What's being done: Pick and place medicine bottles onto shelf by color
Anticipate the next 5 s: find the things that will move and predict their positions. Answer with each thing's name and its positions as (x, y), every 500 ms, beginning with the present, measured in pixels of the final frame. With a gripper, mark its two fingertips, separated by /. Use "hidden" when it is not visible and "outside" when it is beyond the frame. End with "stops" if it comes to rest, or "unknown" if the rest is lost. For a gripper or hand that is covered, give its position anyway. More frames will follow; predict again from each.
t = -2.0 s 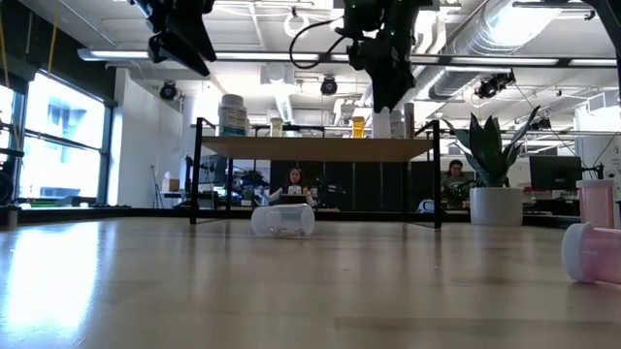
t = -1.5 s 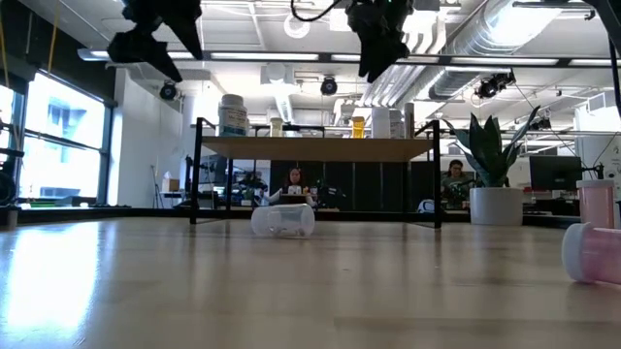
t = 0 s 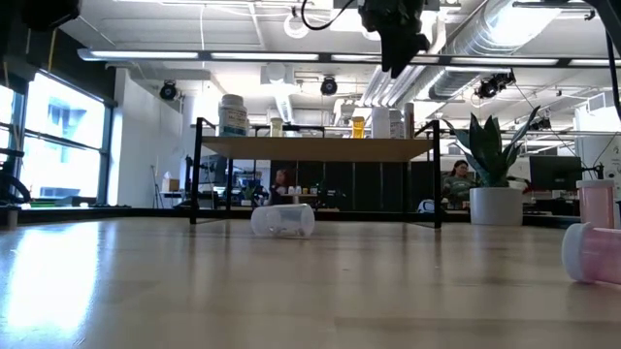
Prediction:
small pink pill bottle: hidden hidden hidden hidden (35, 182) (184, 54) (244, 34) (283, 25) (300, 15) (303, 10) (303, 10)
robot's left gripper: outside outside outside outside outside (185, 77)/(198, 63) (245, 52)/(254, 42) (288, 41)/(294, 31) (307, 22)/(311, 13) stops
robot's right gripper: (386, 73)/(394, 79) (384, 68)/(391, 75) (384, 68)/(391, 75) (384, 68)/(391, 75) (384, 67)/(391, 75) (375, 37)/(378, 55) (360, 31)/(360, 49) outside/(332, 19) outside/(315, 8) outside outside/(300, 5)

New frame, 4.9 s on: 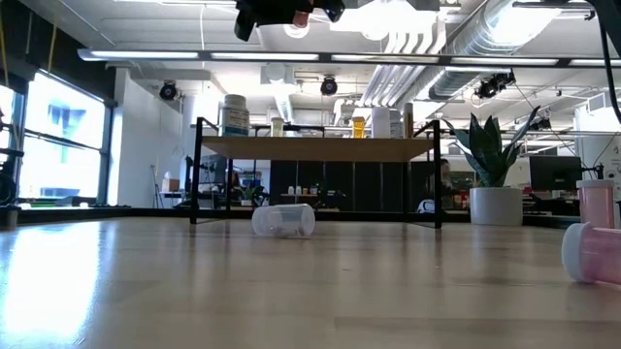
small pink pill bottle: (303, 10) (303, 10) (303, 11) (310, 27) (316, 47) (315, 79) (313, 112) (314, 130) stops
robot's left gripper: (308, 19)/(312, 12) (308, 19)/(312, 12) (307, 20)/(312, 13) (299, 33)/(309, 22) (293, 43)/(305, 33) (291, 42)/(300, 30) (285, 43)/(295, 31) (285, 44)/(295, 32) (285, 44)/(295, 32) (281, 53)/(290, 42) (269, 69)/(276, 59)
robot's right gripper: outside/(299, 3) outside/(301, 6) outside/(302, 6) (308, 16)/(308, 24) (315, 42)/(317, 47) (311, 84)/(315, 88) (307, 117)/(311, 120) (308, 129)/(313, 133) (310, 130)/(315, 134) (309, 122)/(317, 128) (313, 102)/(321, 109)

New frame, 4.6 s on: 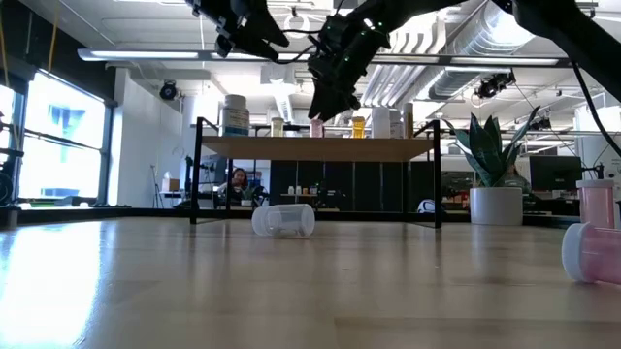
robot's left gripper: (278, 56)/(288, 46) (267, 70)/(274, 60) (242, 93)/(245, 82) (198, 133)/(194, 124) (160, 114)/(145, 99) (111, 116)/(80, 94) (103, 126)/(71, 103) (107, 125)/(77, 101) (99, 124)/(66, 100) (93, 123)/(61, 102) (92, 126)/(60, 107)
robot's right gripper: (310, 118)/(317, 124) (314, 95)/(322, 103) (314, 66)/(320, 77) (302, 45)/(309, 60) (293, 17)/(302, 38) (286, 18)/(300, 44) (276, 74)/(292, 94) (264, 126)/(285, 142) (257, 178)/(282, 187) (257, 221)/(284, 225) (267, 227)/(285, 229)

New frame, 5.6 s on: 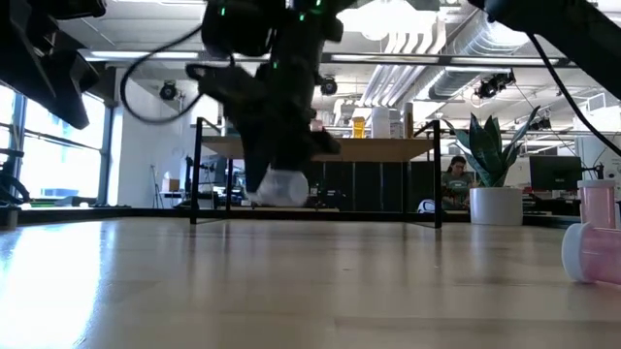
clear pill bottle with white cap: (277, 187) (249, 61) (246, 1) hidden hidden hidden hidden hidden hidden hidden hidden
robot's left gripper: (86, 126)/(51, 105) (114, 61)/(84, 20) outside outside outside outside outside outside outside outside outside
robot's right gripper: (256, 192)/(273, 198) (226, 57)/(243, 75) outside/(234, 7) outside outside outside outside outside outside outside outside

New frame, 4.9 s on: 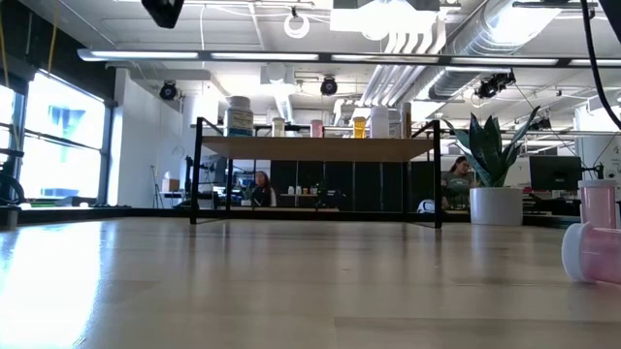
clear pill bottle with white cap: hidden hidden hidden hidden hidden hidden hidden hidden (308, 32) (290, 78) (283, 92)
robot's left gripper: outside outside outside outside outside (235, 3)/outside (242, 26)/(243, 6) (243, 39)/(248, 24) (241, 48)/(248, 36) (239, 53)/(247, 42) (239, 54)/(246, 43)
robot's right gripper: outside outside outside outside outside outside outside outside (302, 21)/(308, 29) (285, 68)/(292, 75) (281, 87)/(289, 92)

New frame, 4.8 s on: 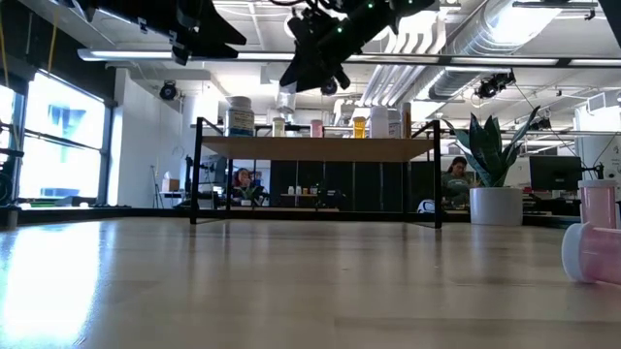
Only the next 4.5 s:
clear pill bottle with white cap: (286, 95) (278, 86) (285, 92) (288, 120) (292, 123) stops
robot's left gripper: (239, 54)/(246, 43) (238, 56)/(246, 45) (238, 57)/(246, 46) (238, 58)/(245, 47) (238, 59)/(245, 48) (237, 61)/(244, 50) (225, 64)/(230, 53) (213, 60)/(214, 44) stops
robot's right gripper: (281, 84)/(289, 89) (275, 77)/(282, 83) (279, 81)/(287, 87) (282, 111)/(289, 115) (287, 116)/(295, 120) (289, 101)/(301, 107) (289, 83)/(301, 92) (316, 62)/(328, 77) (384, 51)/(392, 63) (461, 48)/(464, 55)

